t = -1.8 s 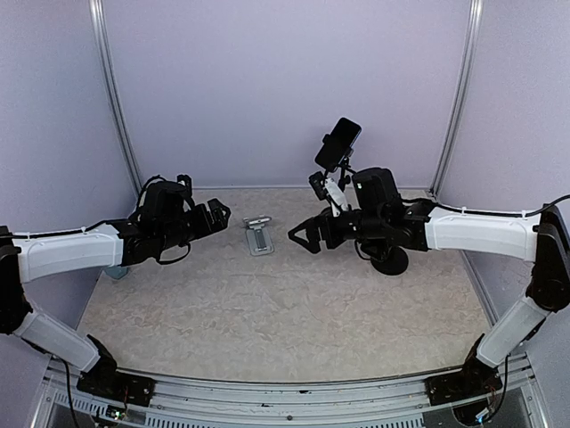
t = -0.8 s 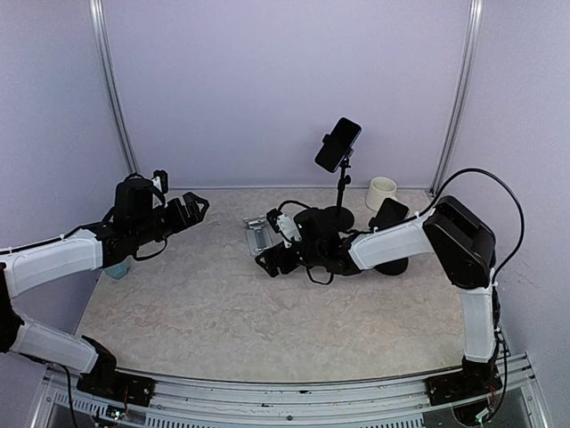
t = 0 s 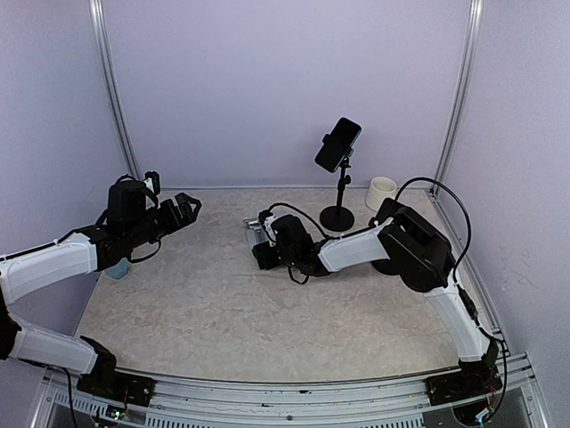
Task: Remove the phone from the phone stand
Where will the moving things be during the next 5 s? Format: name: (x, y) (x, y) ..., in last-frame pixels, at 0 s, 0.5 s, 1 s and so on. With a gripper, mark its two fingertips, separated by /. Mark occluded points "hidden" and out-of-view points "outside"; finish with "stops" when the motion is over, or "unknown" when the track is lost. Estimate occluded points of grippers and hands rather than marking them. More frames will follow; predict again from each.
silver folding phone stand: (258, 236) (255, 235) (253, 252) (251, 269) (247, 281) (246, 282) (246, 279) (246, 279) (246, 279) (247, 277) (249, 276)
black phone with silver edge: (257, 222) (254, 221) (250, 239) (246, 256) (242, 269) (240, 271) (239, 269) (239, 268) (239, 268) (240, 267) (244, 268)
robot's left gripper: (173, 217)/(199, 203) (171, 217)/(197, 204) (173, 220)/(200, 208) (180, 228)/(207, 219) (199, 236)/(224, 231) (209, 245)/(227, 243) (214, 249)/(227, 248) (217, 251)/(225, 251) (222, 255)/(225, 255) (223, 261)/(224, 261) (223, 271)/(224, 271)
robot's right gripper: (253, 253)/(273, 245) (255, 248)/(270, 243) (261, 261)/(273, 253) (262, 284)/(270, 273) (265, 302)/(270, 286) (270, 303)/(279, 282) (278, 288)/(293, 269) (267, 302)/(284, 277) (261, 298)/(281, 274) (263, 294)/(283, 271) (274, 279)/(296, 259)

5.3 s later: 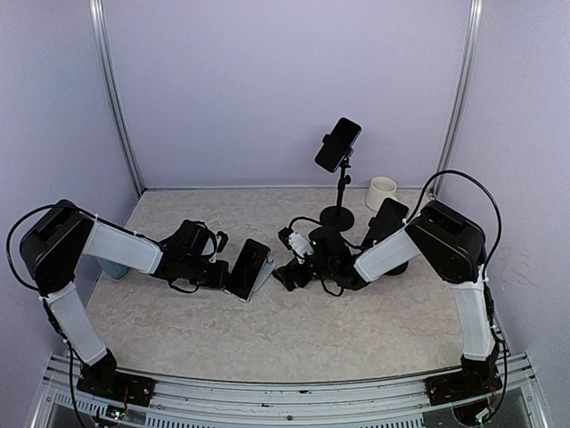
black phone with silver edge: (248, 269) (251, 271) (251, 271) (251, 271) (251, 271) (251, 271) (251, 271) (250, 271) (246, 260) (202, 246) (177, 256)
robot's left gripper: (230, 281)/(231, 281) (210, 283)/(231, 283) (192, 250)/(222, 248) (215, 259)/(248, 264) (227, 276)/(261, 283) (233, 277)/(266, 284) (236, 275)/(264, 280) (237, 275)/(263, 280) (234, 266)/(259, 269) (183, 244)/(207, 242) (160, 266)/(183, 266)
robot's right gripper: (275, 274)/(296, 255) (281, 280)/(301, 261) (287, 271)/(308, 250) (293, 269)/(313, 248) (299, 278)/(320, 258) stops

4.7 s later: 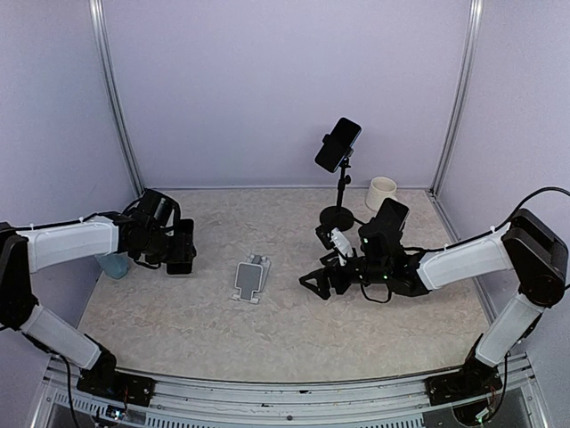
silver folding phone stand: (252, 278) (252, 278) (252, 278) (252, 278) (252, 278) (252, 278) (252, 278) (251, 278) (239, 268) (209, 243) (195, 235)
black phone with silver edge: (181, 247) (174, 262) (171, 271) (171, 274) stops
robot's left gripper: (170, 255)/(194, 253) (160, 273)/(183, 273) (160, 278)/(183, 279) (158, 278)/(185, 279) (175, 256)/(208, 260) (209, 253)/(244, 256) (228, 275)/(263, 279) (238, 273)/(269, 276) (232, 269)/(256, 271) (192, 225)/(214, 225) (181, 220)/(201, 221)

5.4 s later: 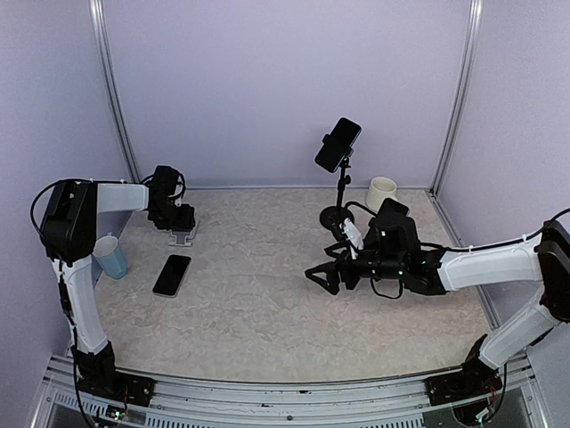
black phone: (385, 229) (385, 229) (385, 229) (385, 229) (385, 229) (385, 229) (385, 229) (385, 229) (384, 229) (378, 232) (364, 236)
short black round-base phone stand: hidden hidden hidden (388, 247) (388, 247) (388, 247) (388, 247) (388, 247) (388, 248) (384, 251) (369, 256)
robot's left gripper: (175, 225)/(194, 225) (170, 227)/(198, 227) (166, 203)/(195, 202) (194, 186)/(225, 188) (213, 187)/(246, 191) (213, 189)/(245, 193) (212, 190)/(245, 194) (211, 191)/(244, 196) (211, 193)/(244, 197) (208, 197)/(241, 201) (216, 207)/(247, 211)
robot's right gripper: (307, 273)/(326, 252) (308, 250)/(328, 227) (329, 227)/(351, 209) (385, 219)/(405, 216) (394, 239)/(406, 243) (390, 239)/(398, 243) (392, 237)/(397, 240) (392, 235)/(397, 238) (393, 233)/(397, 235) (393, 235)/(395, 236) (376, 240)/(378, 241)

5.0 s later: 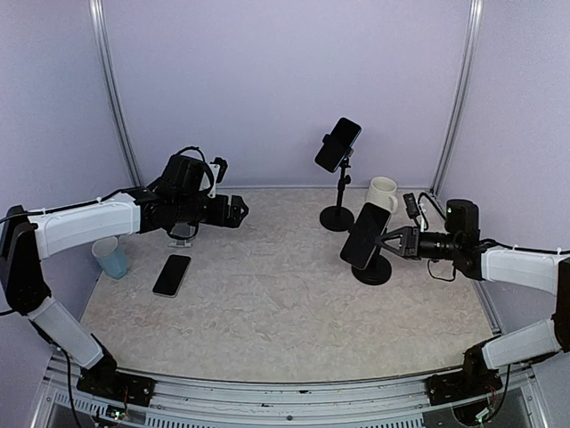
black phone: (365, 236) (344, 237) (325, 237) (322, 238) (320, 238) (318, 239) (315, 239) (316, 240) (319, 242) (297, 233) (248, 244)
short black round-base phone stand: (370, 255) (351, 256) (334, 257) (331, 257) stops
robot's left gripper: (216, 207)/(247, 211) (246, 227)/(278, 234) (279, 251)/(310, 260) (300, 251)/(330, 260) (304, 251)/(331, 260) (305, 252)/(328, 260) (304, 252)/(325, 260) (304, 253)/(323, 260) (311, 258)/(328, 265) (307, 242)/(326, 250) (229, 266)/(253, 267)
robot's right gripper: (376, 240)/(378, 241) (350, 243)/(353, 243) (333, 243)/(336, 243) (329, 243)/(332, 243) (328, 243)/(331, 244) (328, 242)/(331, 243) (328, 244)/(331, 245) stops

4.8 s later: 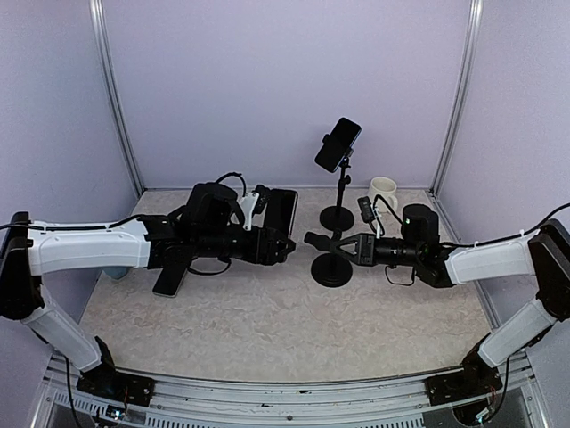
black phone: (278, 224) (229, 260) (226, 274) (227, 279) stops
short black round-base phone stand: (330, 259) (330, 259) (330, 259) (330, 259) (330, 259) (330, 259) (330, 259) (330, 259) (324, 256) (298, 241) (252, 219)
robot's left gripper: (271, 242)/(293, 246) (217, 279)/(242, 279) (213, 291)/(237, 291) (212, 292)/(239, 294) (212, 287)/(246, 290) (255, 232)/(286, 249) (300, 215)/(314, 254) (321, 236)/(322, 274) (325, 236)/(325, 256) (302, 226)/(303, 240) (245, 195)/(248, 207)
robot's right gripper: (332, 247)/(334, 247) (331, 247)/(334, 247) (331, 248)/(334, 247) (332, 247)/(334, 247) (331, 247)/(334, 247) (329, 245)/(335, 245) (345, 231)/(354, 231) (368, 228)/(375, 230) stops

